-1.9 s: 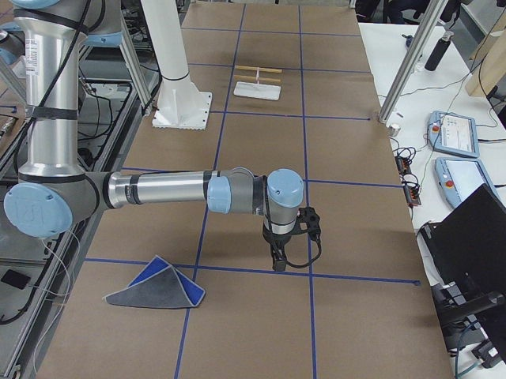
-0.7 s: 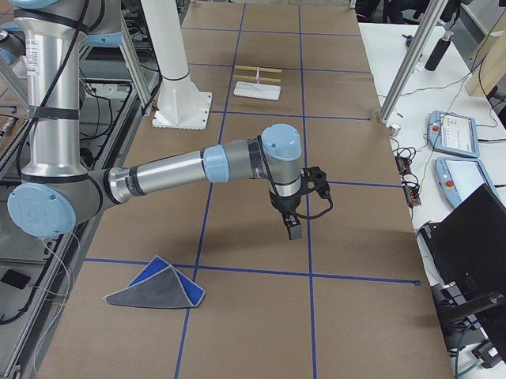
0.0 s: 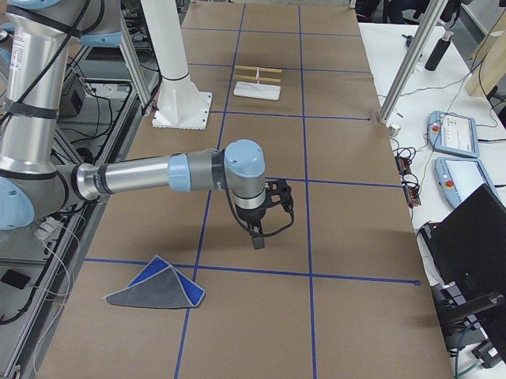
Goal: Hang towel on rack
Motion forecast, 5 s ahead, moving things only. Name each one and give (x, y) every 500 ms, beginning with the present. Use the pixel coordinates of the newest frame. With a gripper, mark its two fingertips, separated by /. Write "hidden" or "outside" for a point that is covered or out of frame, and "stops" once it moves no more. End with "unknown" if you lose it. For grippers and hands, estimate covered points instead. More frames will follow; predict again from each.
grey and blue towel: (159, 288) (159, 288) (159, 288) (159, 288) (159, 288) (159, 288) (159, 288) (159, 288) (161, 290) (162, 292) (200, 275)
robot's right gripper: (250, 221)/(257, 247) (209, 244)/(211, 272) (192, 274)/(192, 302) (185, 279)/(184, 306) (194, 280)/(193, 307) (199, 283)/(197, 309) (196, 283)/(195, 309) (191, 290)/(191, 313) (192, 297)/(192, 304) (197, 296)/(197, 296) (238, 269)/(238, 269)

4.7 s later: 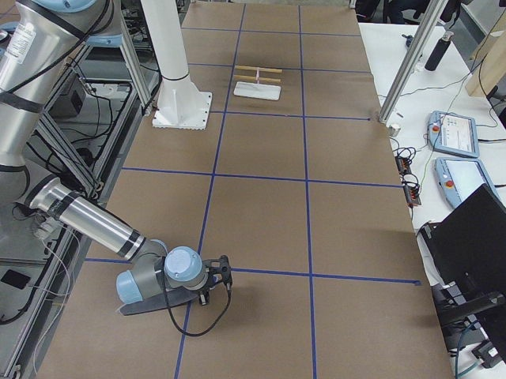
grey and blue towel: (163, 293) (221, 265) (279, 238) (299, 187) (310, 132) (300, 109) (291, 96) (284, 90) (280, 89) stops
robot's left gripper: outside outside outside outside outside/(309, 3) (306, 21)/(311, 21) (299, 42)/(307, 41) (295, 52)/(303, 51) (290, 59)/(297, 59) (288, 61)/(294, 61) (288, 64)/(291, 64)
robot's right gripper: (208, 288)/(208, 288) (255, 256)/(255, 256) (306, 212)/(306, 212) (334, 160)/(334, 160) (323, 107)/(323, 107) (308, 80)/(308, 80) (297, 70)/(297, 71) (289, 65)/(289, 65) (285, 63)/(285, 63) stops

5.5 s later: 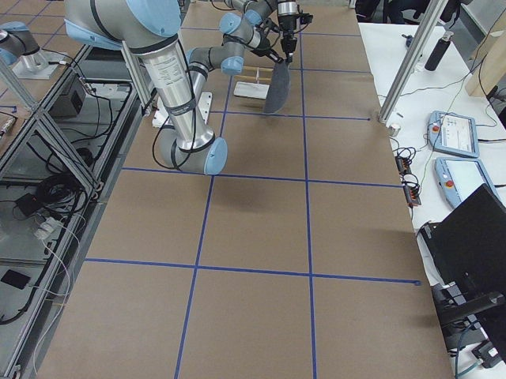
grey and blue towel: (277, 89) (278, 89) (278, 89) (276, 88) (271, 84) (265, 80) (263, 75) (265, 72) (264, 76) stops
robot's left gripper: (288, 65)/(290, 65) (289, 64)/(289, 64) (289, 63)/(289, 63) (285, 58)/(286, 58) (274, 54)/(274, 53) (268, 52)/(267, 52) (268, 49)/(268, 49) (274, 50)/(274, 51) (280, 52)/(277, 54) (293, 38)/(289, 44) (302, 7)/(298, 16)
robot's right gripper: (282, 62)/(282, 62) (282, 61)/(282, 61) (279, 58)/(284, 66) (291, 76)/(297, 91) (311, 102)/(319, 117) (327, 135)/(337, 150) (334, 161)/(347, 178) (335, 172)/(350, 190) (335, 175)/(349, 195) (329, 200)/(340, 224) (308, 225)/(315, 252)

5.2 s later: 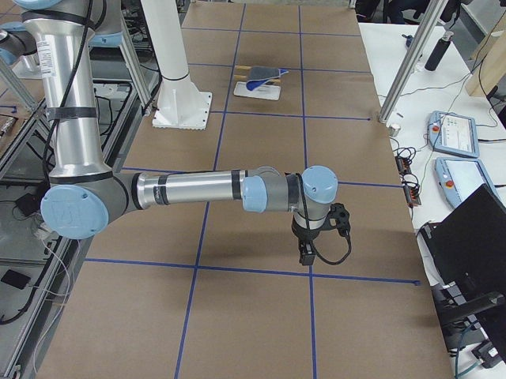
robot's left gripper: outside/(298, 3) outside outside stops
robot's right gripper: (298, 234)/(303, 261) (288, 241)/(292, 269) (289, 237)/(294, 264) (285, 240)/(289, 267) (282, 242)/(286, 270) stops

